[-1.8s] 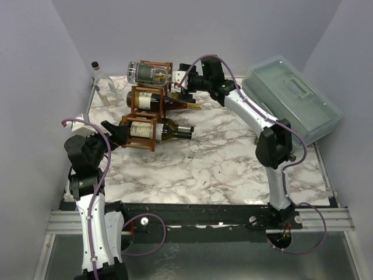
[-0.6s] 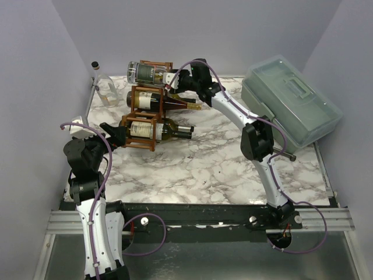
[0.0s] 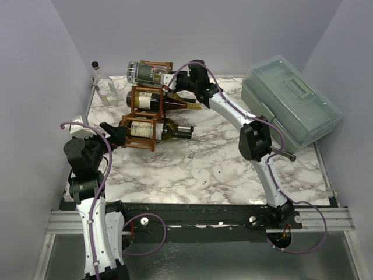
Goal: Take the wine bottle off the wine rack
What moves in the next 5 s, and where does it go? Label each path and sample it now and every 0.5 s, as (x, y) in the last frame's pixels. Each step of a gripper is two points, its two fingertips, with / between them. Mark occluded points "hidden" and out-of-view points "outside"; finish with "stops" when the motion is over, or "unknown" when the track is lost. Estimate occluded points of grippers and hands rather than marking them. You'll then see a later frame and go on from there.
clear glass bottle with dark label: (152, 75) (151, 75) (151, 74) (151, 73) (153, 72) (154, 72) (156, 71) (161, 63) (173, 60) (187, 63) (200, 73)
robot's left gripper: (105, 133)/(123, 126) (105, 133)/(123, 126) (105, 133)/(123, 126) (105, 133)/(123, 126) (105, 133)/(123, 126) (105, 133)/(123, 126) (105, 133)/(123, 126) (105, 133)/(123, 126) (106, 133)/(124, 127) (111, 131)/(129, 127) (123, 133)/(139, 133)
robot's right gripper: (166, 82)/(167, 76) (166, 82)/(167, 75) (165, 83)/(166, 76) (166, 82)/(168, 76) (169, 82)/(171, 76) (171, 82)/(173, 75) (173, 80)/(175, 73) (177, 74)/(179, 67) (188, 70)/(191, 63) (207, 75)/(210, 68) (220, 88)/(224, 81)

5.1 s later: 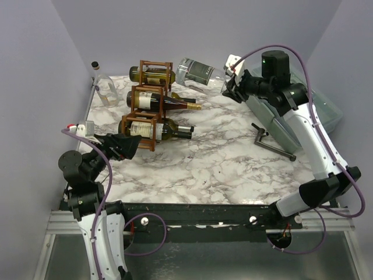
clear glass bottle with dark label: (203, 76) (217, 108) (226, 133) (227, 149) (227, 158) (228, 159) (231, 158) (238, 154) (241, 154) (245, 156) (246, 160)
robot's left gripper: (124, 133)/(140, 134) (146, 142)/(160, 153) (165, 146)/(177, 162) (192, 155)/(201, 179) (211, 159)/(214, 183) (221, 157)/(224, 178) (229, 155)/(233, 178) (225, 155)/(230, 179) (209, 154)/(218, 179) (197, 159)/(206, 184) (187, 158)/(197, 182)
robot's right gripper: (223, 92)/(226, 84) (238, 122)/(240, 115) (246, 147)/(249, 140) (251, 162)/(252, 155) (248, 166)/(249, 160) (249, 168)/(250, 162) (250, 166)/(252, 161) (261, 157)/(263, 151) (269, 152)/(269, 145) (269, 145)/(266, 138) (264, 145)/(258, 140)

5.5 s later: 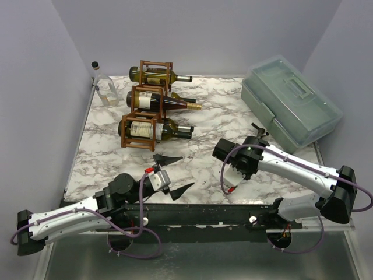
robot's left gripper: (183, 159)/(194, 182) (183, 160)/(194, 183) (183, 160)/(194, 183) (185, 161)/(195, 184) (189, 163)/(198, 188) (206, 160)/(215, 183) (218, 155)/(228, 178) (225, 151)/(237, 172) (229, 142)/(247, 155) (240, 139)/(263, 150) (245, 143)/(264, 151)
robot's right gripper: (258, 154)/(252, 150) (259, 158)/(249, 151) (257, 162)/(238, 147) (238, 169)/(222, 150) (223, 173)/(213, 145) (224, 146)/(232, 118) (231, 115)/(253, 101) (248, 103)/(268, 97) (255, 111)/(271, 109) stops

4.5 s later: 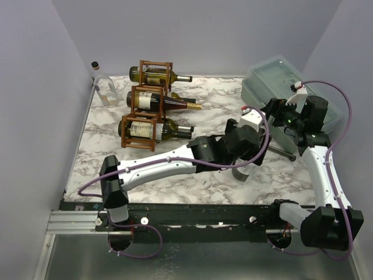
clear glass bottle with dark label: (246, 165) (246, 165) (246, 165) (246, 165) (246, 165) (239, 166) (221, 169) (202, 171) (176, 170) (149, 166) (131, 163)
robot's left gripper: (240, 139)/(263, 150) (245, 143)/(264, 151) (245, 149)/(259, 154) (245, 149)/(255, 154) (247, 150)/(254, 153) (244, 152)/(252, 156) (227, 159)/(234, 164) (209, 165)/(215, 171) (176, 157)/(183, 162) (145, 149)/(153, 152) (125, 146)/(134, 147)

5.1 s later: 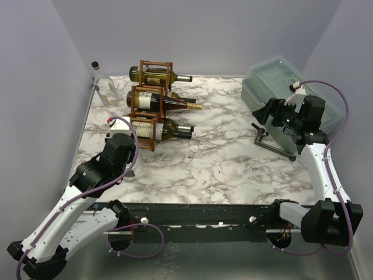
clear glass bottle with dark label: (127, 163) (116, 162) (110, 159) (106, 150) (106, 131) (107, 113) (108, 103) (111, 99) stops
robot's left gripper: (121, 146)/(130, 146) (109, 149)/(118, 148) (100, 146)/(108, 143) (93, 138)/(101, 134) (86, 117)/(93, 113) (91, 97)/(98, 95) (100, 82)/(107, 81) (104, 83)/(110, 83) (106, 84)/(112, 83) (102, 77)/(112, 77) (90, 65)/(111, 64)
robot's right gripper: (254, 112)/(270, 113) (254, 113)/(270, 113) (254, 113)/(270, 113) (254, 113)/(270, 113) (254, 113)/(270, 113) (248, 120)/(263, 116) (246, 125)/(259, 121) stops

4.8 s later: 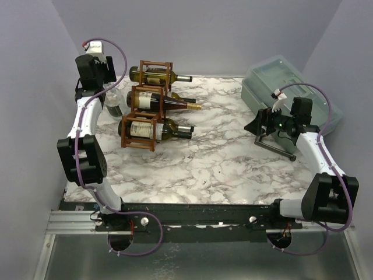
robot's left gripper: (97, 70)/(111, 69) (84, 72)/(106, 68) (97, 111)/(115, 102) (98, 127)/(118, 120) (107, 139)/(127, 134) (109, 145)/(129, 140) (108, 147)/(128, 143) stops
robot's right gripper: (245, 127)/(258, 123) (245, 127)/(257, 121) (243, 132)/(252, 121) (242, 141)/(248, 125) (232, 149)/(230, 128) (192, 149)/(186, 127) (177, 143)/(175, 124) (174, 143)/(174, 127) (173, 142)/(174, 129) stops

